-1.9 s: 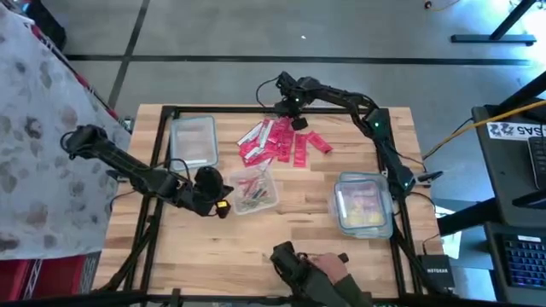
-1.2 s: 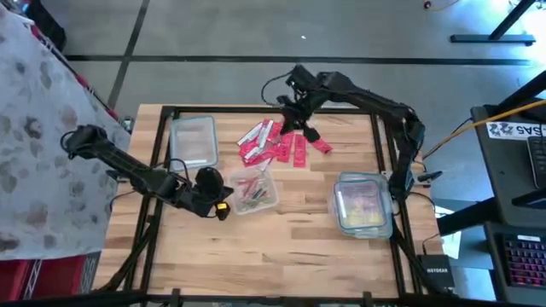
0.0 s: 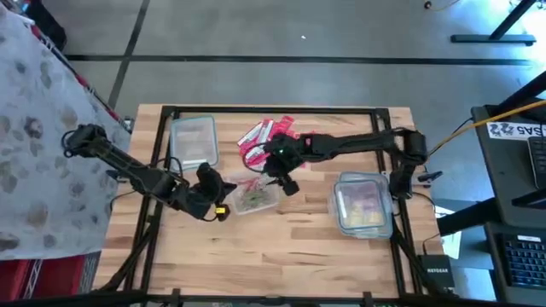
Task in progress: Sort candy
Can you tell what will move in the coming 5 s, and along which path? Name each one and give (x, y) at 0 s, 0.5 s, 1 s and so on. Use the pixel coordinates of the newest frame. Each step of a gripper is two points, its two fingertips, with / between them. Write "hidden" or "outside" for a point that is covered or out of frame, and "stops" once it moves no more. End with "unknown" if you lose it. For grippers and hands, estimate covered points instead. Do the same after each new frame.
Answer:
left gripper: (236, 187)/(235, 184) (229, 176)/(228, 173) (229, 177)/(228, 174) (227, 186)/(226, 184) (228, 199)/(227, 197) stops
right gripper: (265, 183)/(270, 185) (309, 160)/(313, 165) (344, 173)/(348, 182) (349, 205)/(355, 215) (351, 217)/(362, 222) (361, 231)/(371, 229) (359, 231)/(371, 228) (354, 222)/(366, 220) (349, 213)/(361, 212) (344, 209)/(356, 208) (342, 212)/(352, 211)

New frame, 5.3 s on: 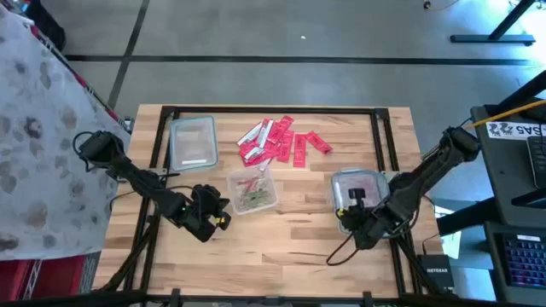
clear lid with blue rim: (356, 200) (333, 199) (322, 200) (319, 199) (314, 194) (309, 191) (306, 194) (306, 191) (305, 189) (305, 187) (298, 187)
right gripper: (340, 214)/(350, 212) (339, 216)/(347, 214) (334, 220)/(342, 217) (329, 221)/(335, 218) (326, 215)/(332, 214) (323, 211)/(328, 210) (321, 211)/(326, 211) (315, 209)/(320, 208) (309, 207)/(314, 206) (304, 205)/(308, 203) (302, 205)/(306, 203)

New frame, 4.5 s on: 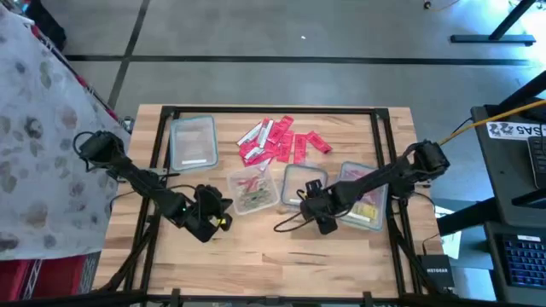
clear lid with blue rim: (305, 187) (298, 187) (298, 188) (295, 182) (286, 183) (286, 183) (288, 183) (295, 178) stops
small clear container of candy: (253, 190) (243, 194) (235, 197) (234, 197) (232, 197) (232, 197) (235, 197) stops
left gripper: (233, 201)/(232, 200) (233, 202)/(233, 200) (235, 203)/(234, 201) (232, 199)/(231, 197) (203, 189)/(200, 187) (209, 198)/(207, 196) (214, 203)/(213, 201) stops
right gripper: (304, 205)/(308, 203) (302, 205)/(306, 203) (305, 206)/(309, 205) (307, 201)/(311, 200) (304, 198)/(308, 195) (287, 199)/(292, 196) (280, 200)/(285, 197) (287, 197)/(292, 194) (292, 196)/(297, 192) (289, 187)/(294, 185) (282, 171)/(287, 172)

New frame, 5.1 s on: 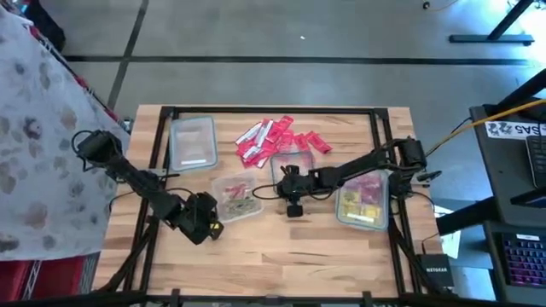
clear lid with blue rim: (293, 174) (300, 182) (298, 182) (286, 220) (286, 226) (287, 231) (287, 232) (288, 233) (288, 227) (283, 227) (283, 235)
pink candy packet: (305, 150) (310, 158) (310, 158) (311, 170) (311, 170) (311, 170) (311, 170) (311, 170) (311, 170) (311, 170) hidden
left gripper: (217, 204)/(215, 201) (217, 204)/(215, 201) (215, 209)/(212, 203) (258, 198)/(256, 195) (273, 225)/(266, 214) (283, 246)/(272, 228) (273, 245)/(264, 228) (267, 243)/(259, 227) (238, 227)/(233, 213) (210, 221)/(204, 208) (216, 213)/(210, 206)
right gripper: (281, 168)/(286, 169) (288, 176)/(293, 177) (290, 165)/(295, 170) (270, 233)/(276, 233) (290, 220)/(295, 220) (304, 209)/(309, 211) (297, 211)/(302, 213) (297, 212)/(301, 214) (301, 206)/(304, 208) (298, 205)/(302, 206) (294, 214)/(297, 215)

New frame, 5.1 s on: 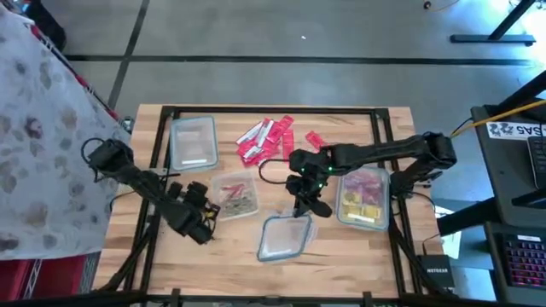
clear lid with blue rim: (284, 237) (280, 235) (269, 221) (261, 216) (263, 212) (263, 214) (266, 212) (267, 209) (270, 207) stops
small clear container of candy: (235, 196) (258, 209) (263, 210) (264, 211) (264, 211) (265, 211) (267, 211) (268, 209) stops
left gripper: (219, 210)/(213, 206) (243, 202)/(242, 188) (244, 192)/(243, 186) (233, 186)/(231, 183) (221, 189)/(219, 186) (225, 196)/(223, 193) (231, 202)/(229, 199) (231, 204)/(230, 201) (233, 205)/(231, 203) (237, 210)/(236, 208) (241, 218)/(239, 216)
right gripper: (293, 216)/(297, 217) (290, 215)/(293, 216) (282, 198)/(285, 199) (275, 195)/(279, 196) (277, 193)/(280, 194) (276, 193)/(279, 194) (276, 190)/(280, 191) (279, 187)/(284, 188) (284, 186)/(290, 188) (297, 182)/(303, 184) (313, 187)/(319, 188)

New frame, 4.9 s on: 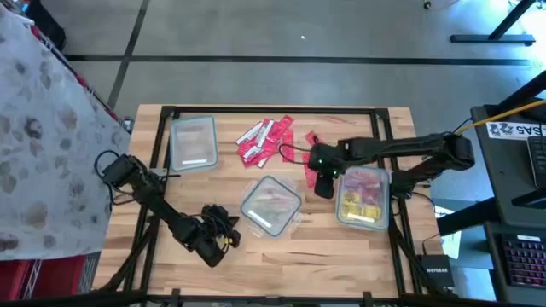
clear lid with blue rim: (270, 206) (272, 206) (276, 207) (277, 208) (277, 208) (277, 208) (277, 208) (280, 214) (278, 214) (274, 214) (269, 223)
small clear container of candy: (271, 207) (273, 206) (277, 207) (277, 207) (277, 207) (277, 207) (277, 207) (281, 210) (280, 210) (277, 212) (273, 219)
left gripper: (239, 218)/(237, 217) (250, 218)/(248, 216) (252, 214)/(250, 211) (251, 216)/(249, 214) (250, 218)/(248, 216) (250, 225)/(248, 223) (243, 199)/(241, 196) (253, 214)/(252, 212) (250, 207)/(249, 206) (249, 212)/(247, 210) (249, 212)/(247, 211)
right gripper: (314, 186)/(321, 188) (308, 189)/(314, 192) (302, 195)/(307, 197) (303, 184)/(309, 187) (304, 173)/(310, 176) (305, 165)/(311, 171) (308, 173)/(314, 177) (309, 172)/(314, 177) (310, 174)/(315, 178) (312, 166)/(317, 171) (311, 165)/(316, 171)

